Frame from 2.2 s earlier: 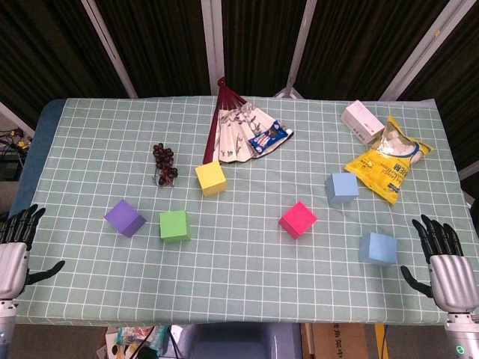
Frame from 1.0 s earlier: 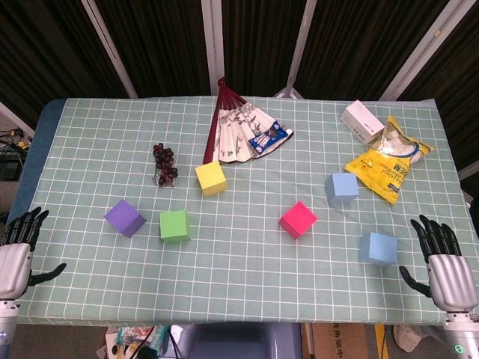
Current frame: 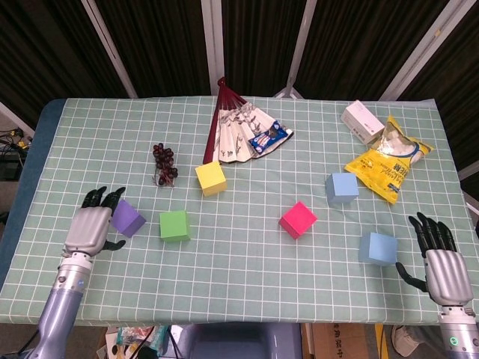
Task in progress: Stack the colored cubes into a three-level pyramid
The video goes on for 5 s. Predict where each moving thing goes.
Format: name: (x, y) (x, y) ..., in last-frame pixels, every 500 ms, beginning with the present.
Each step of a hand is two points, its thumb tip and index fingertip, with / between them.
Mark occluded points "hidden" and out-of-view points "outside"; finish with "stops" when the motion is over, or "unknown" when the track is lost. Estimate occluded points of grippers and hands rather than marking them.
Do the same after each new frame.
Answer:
green cube: (175, 226) (175, 226) (182, 223) (198, 216) (226, 207) (251, 207) (255, 205) (254, 201) stops
left robot hand: (124, 242)/(124, 188) (167, 240)/(172, 189) (182, 237)/(188, 189) (199, 229)/(208, 184) (227, 220)/(238, 175) (252, 218)/(265, 176) (256, 216)/(268, 174) (254, 213)/(265, 171) (252, 213)/(263, 169) (240, 207)/(249, 159) (216, 196)/(219, 147)

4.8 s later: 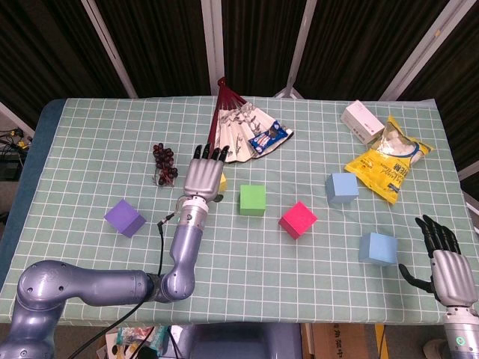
yellow cube: (211, 179) (211, 179) (211, 179) (211, 178) (213, 178) (212, 184) (216, 189) (222, 194) (223, 196) stops
left robot hand: (222, 197)/(228, 147) (207, 194)/(206, 147) (210, 193)/(208, 148) (214, 190)/(211, 148) (216, 188)/(216, 149) (213, 194)/(222, 155) (215, 200)/(229, 162) (220, 205)/(235, 168) (222, 207)/(238, 170) stops

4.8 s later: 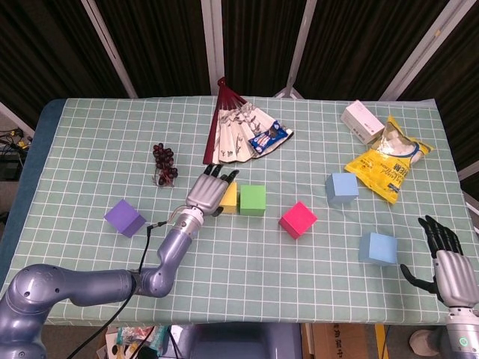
yellow cube: (224, 197) (226, 199) (228, 200) (229, 200) (230, 200) stops
left robot hand: (222, 209)/(238, 171) (225, 210)/(241, 173) (227, 211)/(243, 174) (228, 211)/(244, 174) (229, 212)/(244, 174) (229, 213)/(243, 174) (222, 214)/(236, 172) (203, 219)/(216, 175) (191, 231)/(204, 188) (198, 237)/(212, 195) (206, 237)/(220, 196)

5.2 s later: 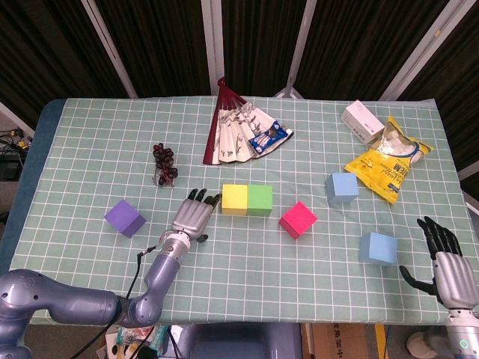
red cube: (298, 220) (298, 220) (298, 220) (298, 220) (298, 220) (298, 220) (298, 220) (298, 220) (305, 218) (309, 217) (310, 216)
left robot hand: (207, 236)/(221, 195) (207, 235)/(222, 194) (204, 235)/(218, 193) (165, 226)/(165, 173) (121, 224)/(111, 166) (118, 223)/(106, 164) (117, 221)/(105, 162) stops
right robot hand: (400, 266)/(418, 220) (400, 267)/(418, 220) (400, 267)/(418, 221) (400, 266)/(416, 218) (383, 261)/(398, 212) (327, 250)/(332, 200) (288, 243)/(292, 197) (281, 234)/(284, 189) (300, 231)/(305, 187) (308, 230)/(312, 186) (308, 230)/(309, 185)

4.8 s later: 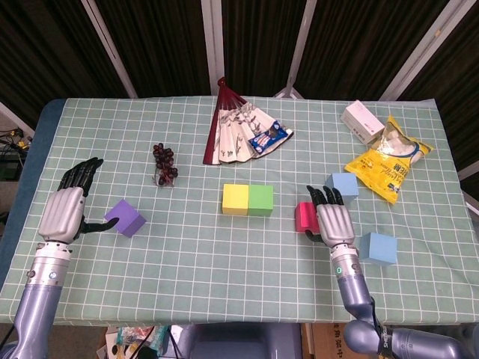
red cube: (310, 217) (311, 215) (307, 212) (302, 206) (296, 203) (293, 201) (291, 200) (288, 200) stops
right robot hand: (306, 231)/(308, 186) (310, 227)/(311, 183) (306, 224)/(306, 179) (300, 218)/(299, 174) (293, 214)/(292, 170) (289, 213)/(289, 169) (287, 212)/(286, 168) (284, 212)/(283, 168) stops

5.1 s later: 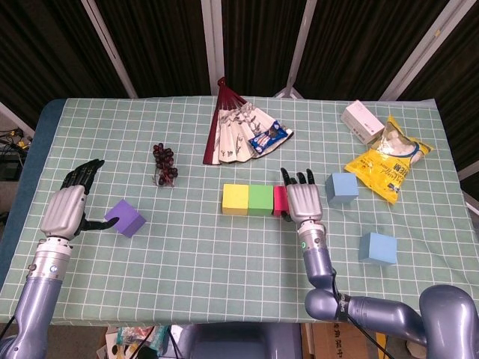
right robot hand: (282, 212)/(281, 168) (282, 212)/(281, 168) (282, 212)/(282, 169) (279, 215)/(277, 172) (281, 215)/(278, 172) (297, 229)/(297, 183) (309, 239)/(309, 194) (313, 245)/(314, 201) (307, 246)/(307, 202) (302, 247)/(302, 203) (298, 247)/(298, 203)

